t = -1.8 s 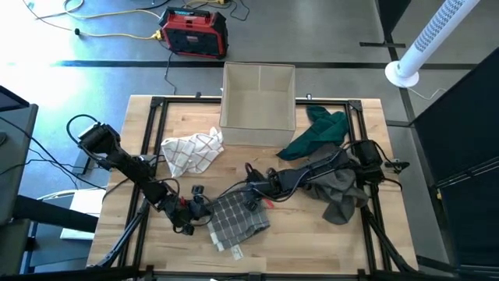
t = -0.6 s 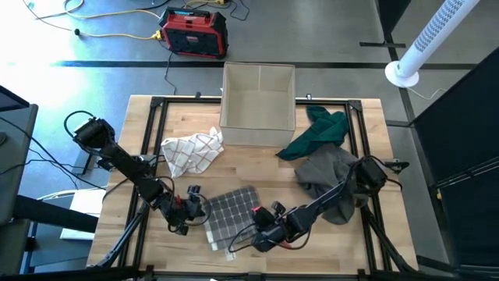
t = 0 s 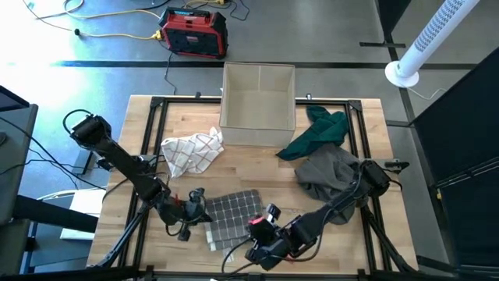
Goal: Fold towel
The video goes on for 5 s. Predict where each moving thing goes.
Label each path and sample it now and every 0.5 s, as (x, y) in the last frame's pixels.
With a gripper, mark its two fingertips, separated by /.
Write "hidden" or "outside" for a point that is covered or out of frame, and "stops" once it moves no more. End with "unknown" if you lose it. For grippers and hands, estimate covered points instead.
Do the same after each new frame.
grey checked towel: (235, 219) (230, 224) (223, 228) (205, 232) (187, 236) (172, 240) stops
robot's left gripper: (213, 221)/(213, 221) (227, 215)/(227, 215) (203, 231)/(203, 231) (174, 230)/(174, 230) (160, 234)/(160, 234) (165, 234)/(165, 234) (196, 222)/(196, 222) (224, 197)/(224, 197) (227, 173)/(227, 173) (221, 163)/(221, 163) (222, 168)/(222, 168)
robot's right gripper: (248, 228)/(248, 228) (255, 225)/(255, 225) (256, 226)/(256, 226) (256, 226)/(256, 226) (257, 226)/(257, 226) (256, 224)/(256, 224) (270, 220)/(270, 220) (294, 203)/(294, 203) (333, 172)/(333, 172) (351, 170)/(354, 168) (344, 166)/(351, 161)

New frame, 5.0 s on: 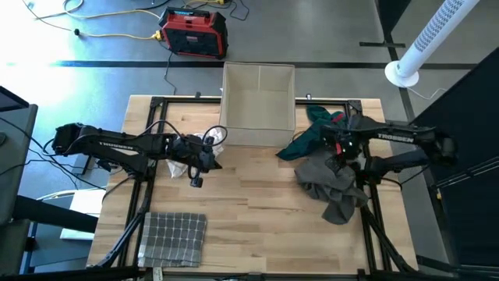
plain dark grey towel: (331, 181) (331, 181) (331, 181) (324, 185) (306, 195) (288, 205) (276, 197) (269, 191) stops
robot's left gripper: (222, 168)/(222, 168) (221, 169)/(221, 169) (221, 169)/(221, 169) (221, 169)/(221, 169) (222, 165)/(222, 165) (225, 162)/(225, 162) (225, 170)/(225, 170) (221, 181)/(221, 181) (215, 194)/(215, 194) (218, 198)/(218, 202) (232, 199)/(232, 206)
robot's right gripper: (344, 166)/(351, 161) (340, 167)/(347, 161) (342, 166)/(343, 165) (339, 170)/(339, 170) (302, 193)/(302, 193) (256, 188)/(256, 188) (259, 161)/(259, 160) (278, 175)/(283, 164) (268, 205)/(272, 193) (259, 213)/(263, 201) (264, 221)/(268, 209)

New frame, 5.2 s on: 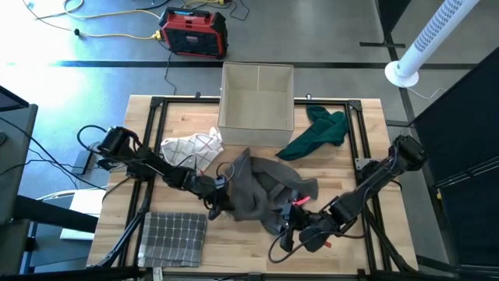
plain dark grey towel: (269, 191) (265, 199) (252, 206) (248, 207) (247, 208) (248, 206) (260, 202) (270, 199) stops
robot's left gripper: (234, 206)/(233, 210) (235, 218)/(235, 218) (228, 174)/(228, 174) (212, 172)/(212, 172) (201, 166)/(201, 166) (202, 166)/(202, 166) (201, 172)/(201, 172) (192, 180)/(192, 180) stops
robot's right gripper: (266, 223)/(270, 211) (267, 222)/(271, 210) (271, 225)/(274, 213) (261, 241)/(260, 228) (251, 240)/(248, 229) (243, 220)/(243, 219) (275, 204)/(275, 204) (292, 197)/(293, 196) (291, 215)/(298, 207) (282, 209)/(287, 206) (277, 215)/(285, 211)

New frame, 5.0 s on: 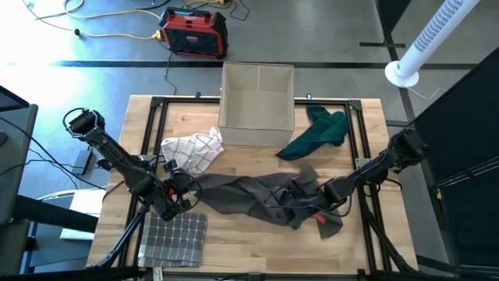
robot's left gripper: (194, 182)/(194, 182) (194, 182)/(194, 182) (195, 183)/(195, 183) (200, 202)/(200, 202) (204, 179)/(205, 181) (209, 183)/(207, 192) (204, 197)/(201, 206) (209, 190)/(205, 200) (209, 183)/(205, 192) (208, 178)/(205, 187) (208, 177)/(205, 186)
robot's right gripper: (277, 215)/(286, 211) (273, 211)/(276, 210) (270, 226)/(270, 226) (295, 220)/(295, 220) (296, 219)/(296, 219) (293, 218)/(293, 218) (292, 217)/(292, 217) stops

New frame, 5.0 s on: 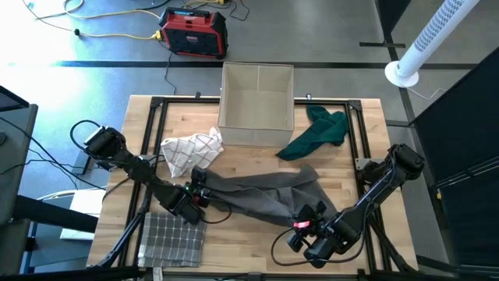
plain dark grey towel: (269, 197) (269, 197) (264, 201) (256, 208) (247, 214) (244, 209) (245, 226) (252, 248) (268, 241) (280, 219) (280, 201)
robot's left gripper: (208, 177)/(205, 186) (209, 177)/(208, 182) (202, 177)/(202, 177) (191, 191)/(191, 191) (165, 179)/(165, 179) (135, 151)/(135, 151) (89, 176)/(89, 176) (83, 237)/(83, 237) (143, 179)/(143, 179) (213, 153)/(213, 153) (224, 125)/(224, 125)
robot's right gripper: (289, 218)/(289, 218) (288, 217)/(288, 217) (284, 222)/(284, 222) (281, 238)/(281, 238) (307, 244)/(307, 244) (344, 216)/(344, 216) (401, 258)/(401, 258) outside (398, 237)/(398, 237) (383, 206)/(383, 206) (359, 157)/(359, 157)

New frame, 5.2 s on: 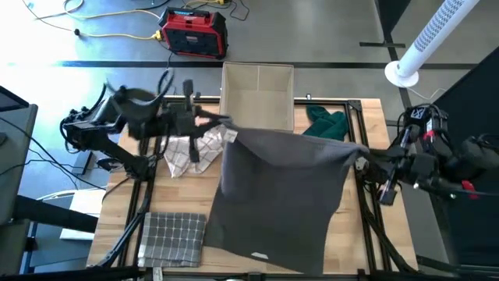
plain dark grey towel: (278, 196) (279, 190) (277, 198) (272, 204) (271, 205) (271, 204) (271, 198) (271, 194) (269, 199) (269, 206) (268, 211)
robot's left gripper: (229, 118)/(229, 118) (246, 102)/(246, 102) (225, 119)/(225, 119) (211, 135)/(211, 135) (216, 137)/(216, 137) (216, 134)/(216, 134) (215, 135)/(215, 135) (215, 136)/(215, 136) (215, 139)/(215, 139) (212, 150)/(212, 150) (207, 162)/(207, 162)
robot's right gripper: (358, 150)/(358, 150) (357, 130)/(357, 130) (351, 142)/(351, 142) (347, 170)/(347, 170) (347, 168)/(347, 168) (348, 167)/(348, 167) (335, 146)/(335, 146) (335, 112)/(335, 112) (313, 137)/(313, 137) (334, 148)/(334, 148) (326, 171)/(326, 170)

